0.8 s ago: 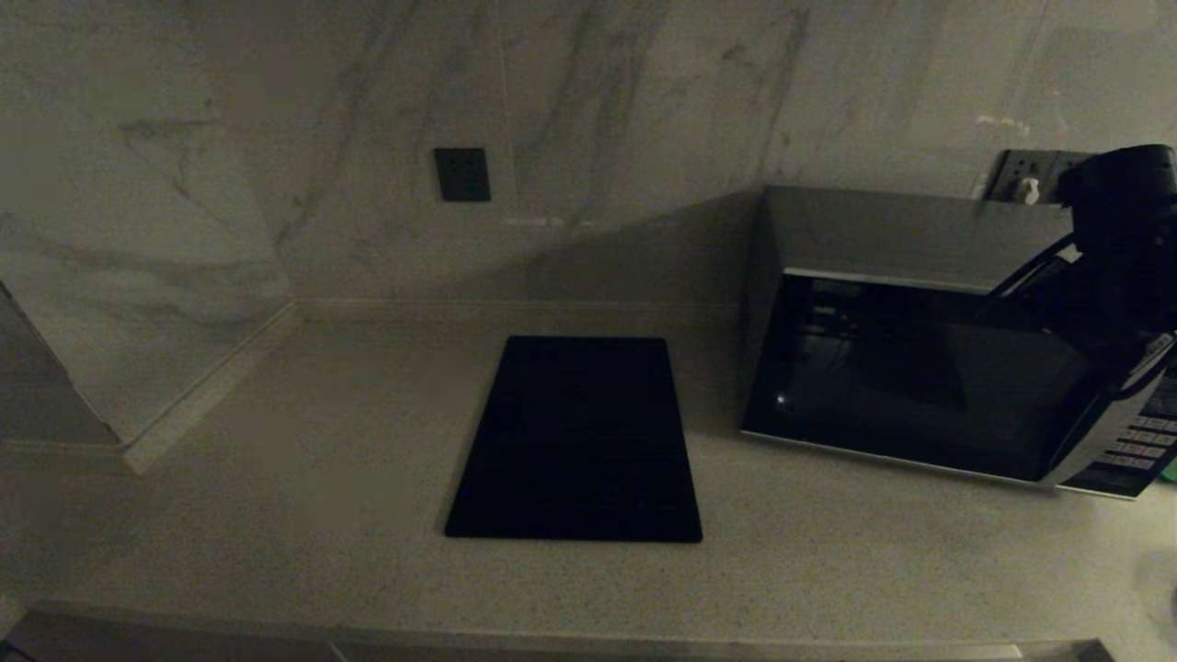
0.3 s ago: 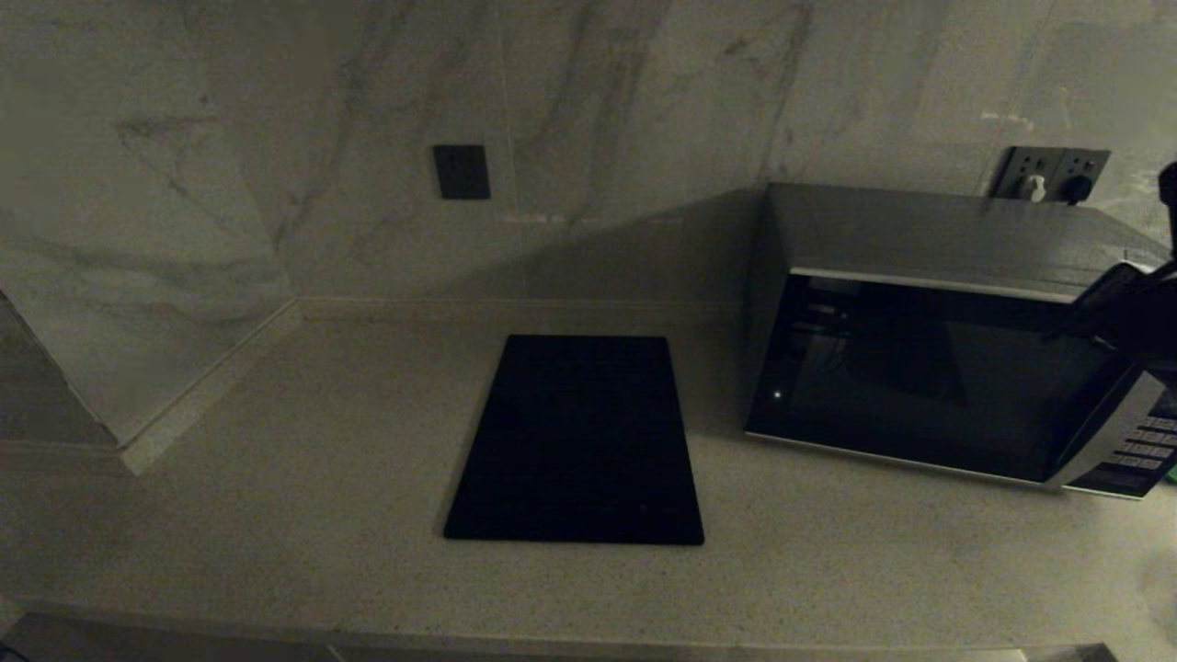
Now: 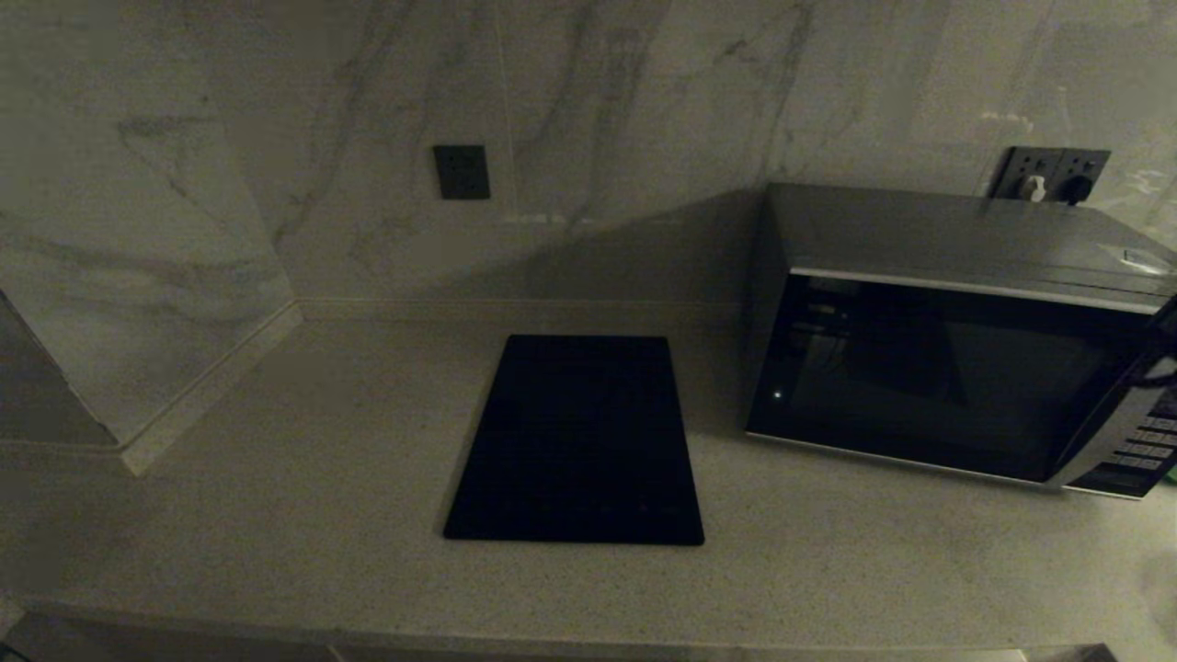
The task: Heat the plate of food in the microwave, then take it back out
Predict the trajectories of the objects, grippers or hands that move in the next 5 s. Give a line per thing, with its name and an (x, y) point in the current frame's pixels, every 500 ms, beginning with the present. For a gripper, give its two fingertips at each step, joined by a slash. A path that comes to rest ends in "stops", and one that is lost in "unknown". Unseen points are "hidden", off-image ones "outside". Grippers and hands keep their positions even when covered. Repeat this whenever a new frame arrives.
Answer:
robot's right gripper: (1171, 341)/(1174, 343) outside outside outside outside outside outside outside outside outside outside

